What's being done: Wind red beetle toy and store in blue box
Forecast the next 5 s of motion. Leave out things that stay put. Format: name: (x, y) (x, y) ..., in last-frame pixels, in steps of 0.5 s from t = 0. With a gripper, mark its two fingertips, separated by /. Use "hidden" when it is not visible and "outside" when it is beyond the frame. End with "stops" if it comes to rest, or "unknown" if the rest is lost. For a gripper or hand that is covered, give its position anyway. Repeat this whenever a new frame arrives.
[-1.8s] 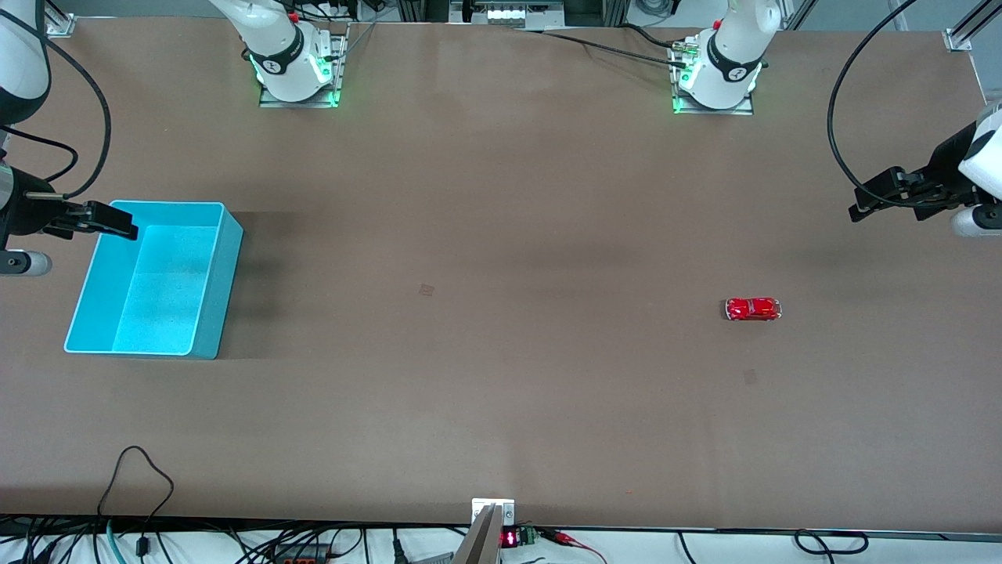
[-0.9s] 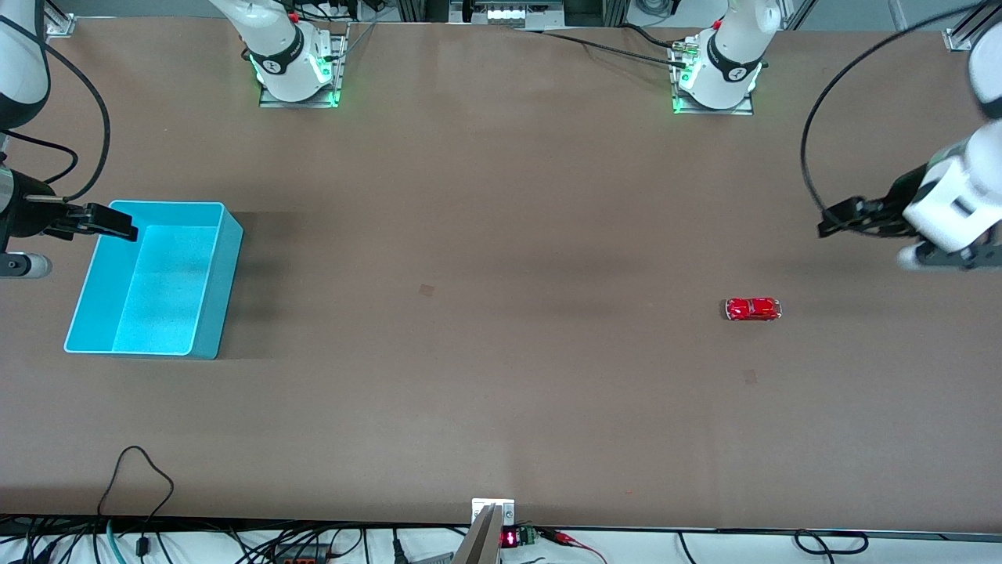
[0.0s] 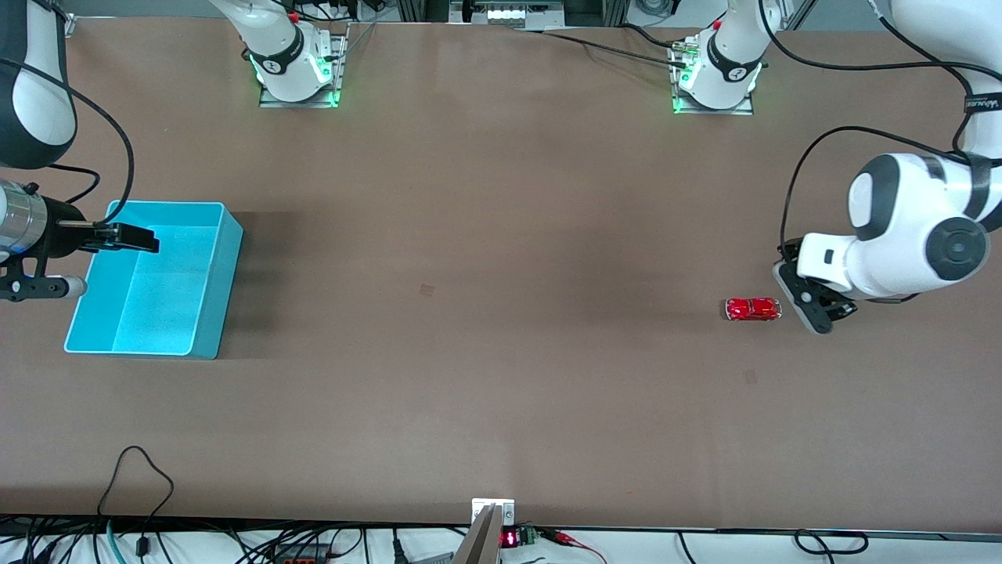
red beetle toy car: (751, 309) (751, 309) (751, 309) (751, 309) (751, 307) (751, 306) (751, 306) (761, 307) (793, 312) (802, 312) (702, 307)
robot's left gripper: (778, 264)/(805, 304) (771, 278)/(781, 321) (755, 279)/(764, 318) (752, 283)/(761, 321) (750, 292)/(755, 314) (751, 295)/(754, 313) (751, 295)/(754, 314) (756, 297)/(757, 316) (794, 303)/(796, 321) (817, 289)/(821, 324) (811, 280)/(807, 325)

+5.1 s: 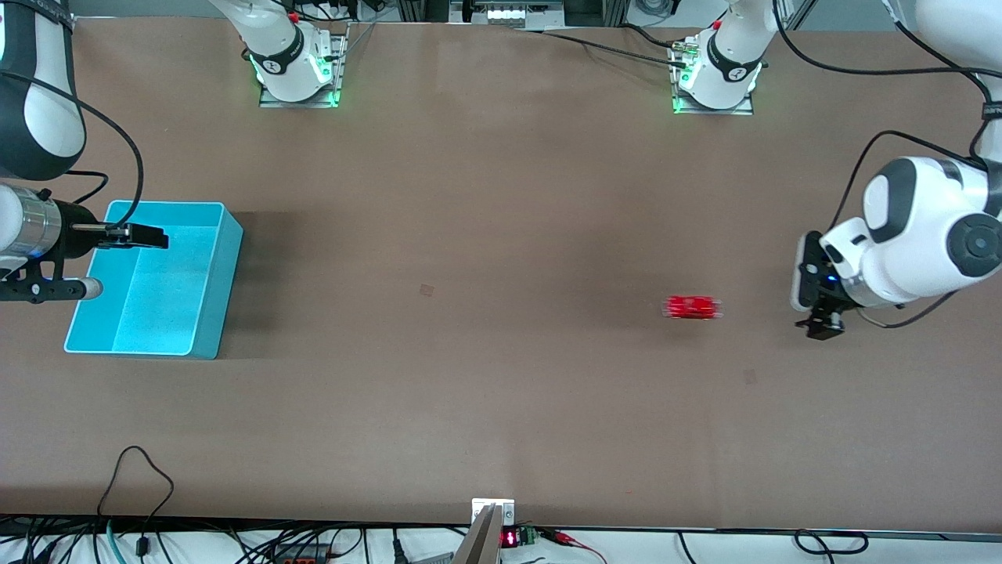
red beetle toy car: (690, 307) (537, 301) (424, 294) (354, 290) (344, 290) (338, 290) (338, 290) (334, 301) (256, 316) (166, 305) (158, 283)
robot's left gripper: (805, 279)/(800, 324) (764, 273)/(758, 320) (739, 256)/(738, 307) (695, 254)/(711, 303) (743, 284)/(790, 319) (821, 286)/(881, 289) (850, 266)/(912, 265) (847, 240)/(908, 239) (849, 230)/(912, 230) (847, 223)/(909, 222) (857, 226)/(919, 223)
robot's right gripper: (111, 242)/(164, 242) (130, 242)/(181, 241) (186, 278)/(230, 263) (218, 290)/(244, 254) (308, 296)/(322, 256) (338, 302)/(348, 264) (337, 306)/(344, 269) (334, 309)/(340, 291) (265, 327)/(282, 310) (135, 311)/(158, 306) (149, 280)/(169, 283)

